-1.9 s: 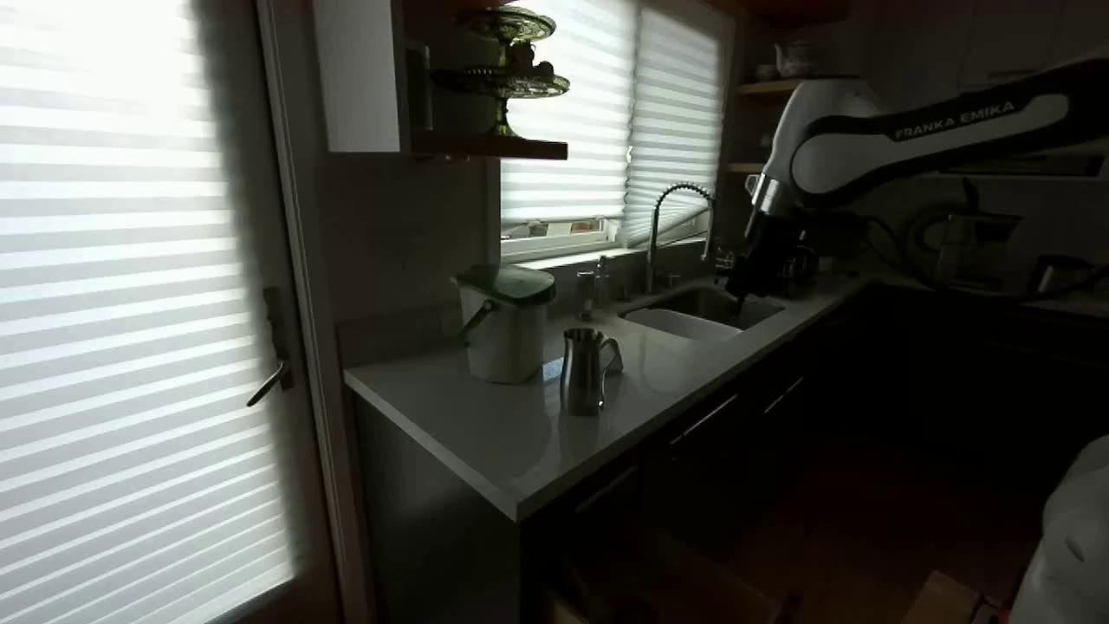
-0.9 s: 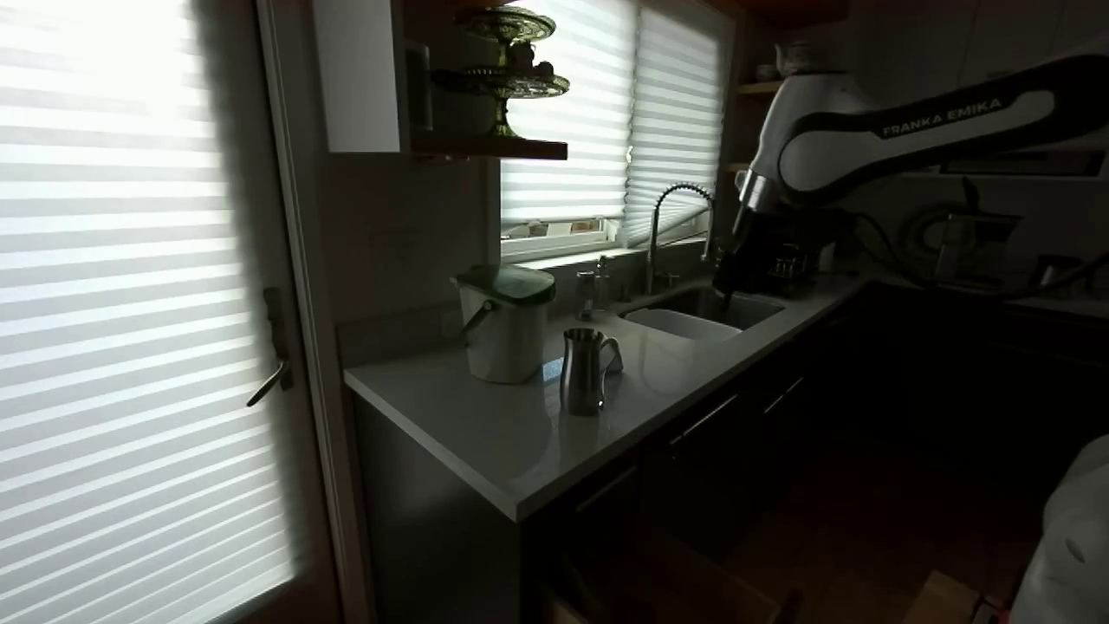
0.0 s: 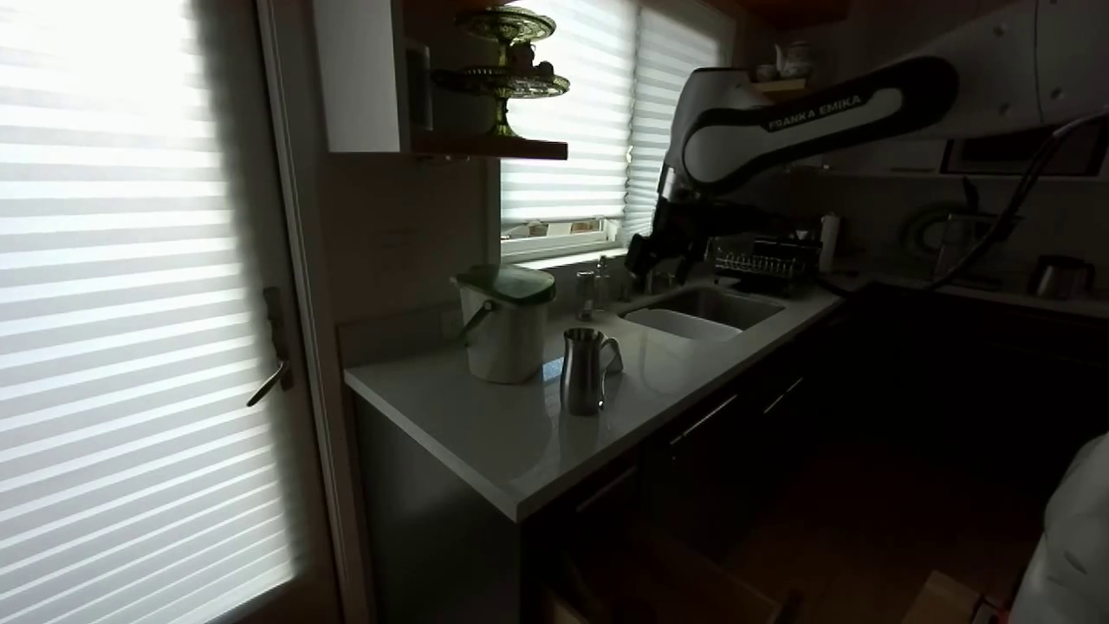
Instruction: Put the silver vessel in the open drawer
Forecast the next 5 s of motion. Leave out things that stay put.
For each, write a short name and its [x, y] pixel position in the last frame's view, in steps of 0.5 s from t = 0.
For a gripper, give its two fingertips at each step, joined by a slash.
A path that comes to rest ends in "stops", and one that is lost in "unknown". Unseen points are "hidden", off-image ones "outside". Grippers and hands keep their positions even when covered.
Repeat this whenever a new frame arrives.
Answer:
silver metal pitcher: [582, 371] [582, 371] [582, 371] [582, 371] [582, 371] [582, 371] [582, 371] [582, 371] [584, 372] [590, 368] [608, 383]
gripper: [678, 283]/[640, 291] [647, 297]/[606, 302] [622, 314]/[580, 317] [620, 313]/[578, 316] [615, 320]/[573, 323] [596, 328]/[569, 331] [583, 333]/[565, 337] [580, 340]/[566, 343] [572, 332]/[570, 333] [580, 328]/[579, 328] [597, 327]/[596, 328]

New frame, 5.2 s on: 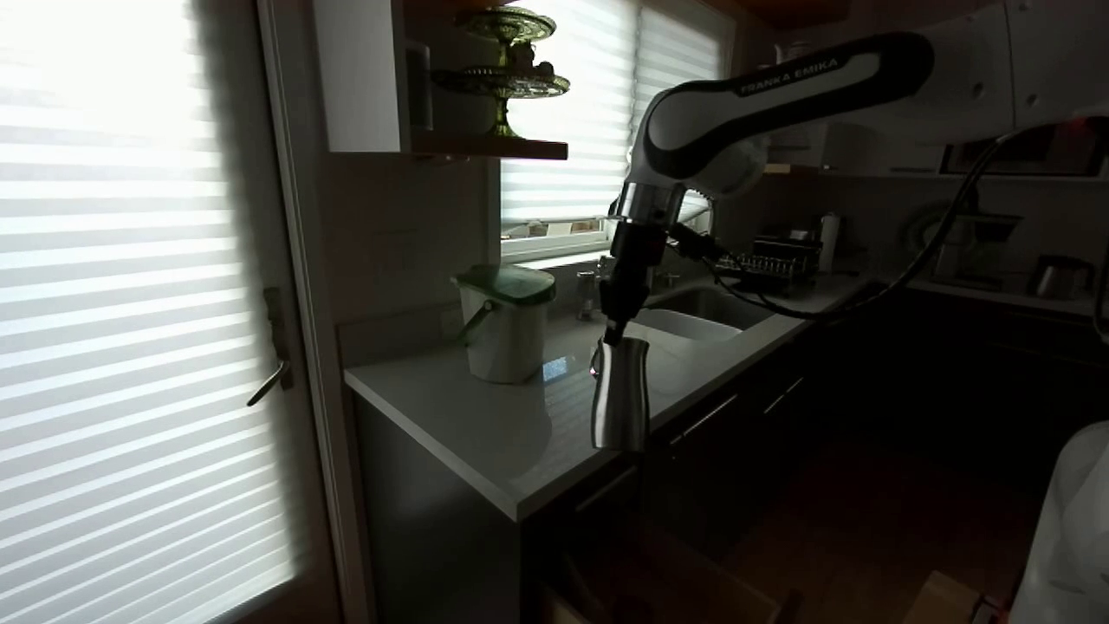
silver metal pitcher: [620, 395] [666, 433] [677, 463] [686, 493] [694, 523] [703, 556] [711, 586] [715, 600] [712, 604] [703, 603] [688, 606]
gripper: [613, 345]/[613, 345] [657, 384]/[657, 384] [654, 382]/[654, 382] [667, 420]/[667, 420] [682, 472]/[682, 472] [696, 516]/[696, 516] [706, 535]/[705, 535] [711, 558]/[710, 557] [709, 562]/[708, 562] [698, 556]/[697, 556] [686, 566]/[685, 566]

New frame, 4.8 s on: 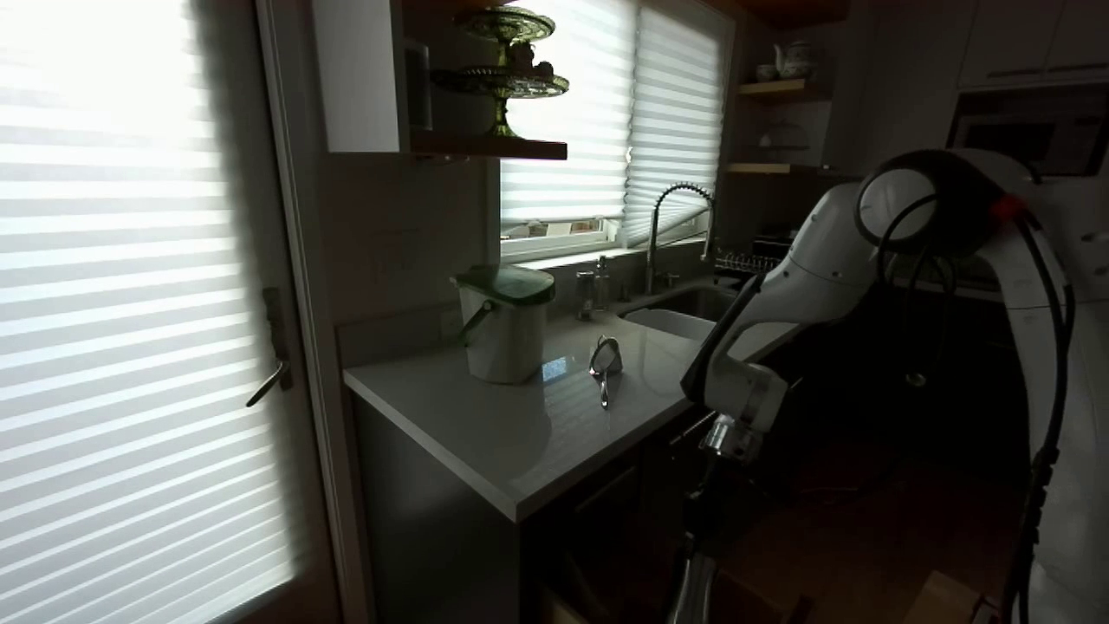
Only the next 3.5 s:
silver metal pitcher: [691, 601] [682, 612] [674, 615] stops
gripper: [689, 558]/[689, 558] [680, 576]/[680, 576] [672, 583]/[671, 582] [673, 585]/[663, 575] [674, 577]/[657, 559] [694, 543]/[669, 533] [729, 488]/[701, 498] [729, 436]/[703, 455]

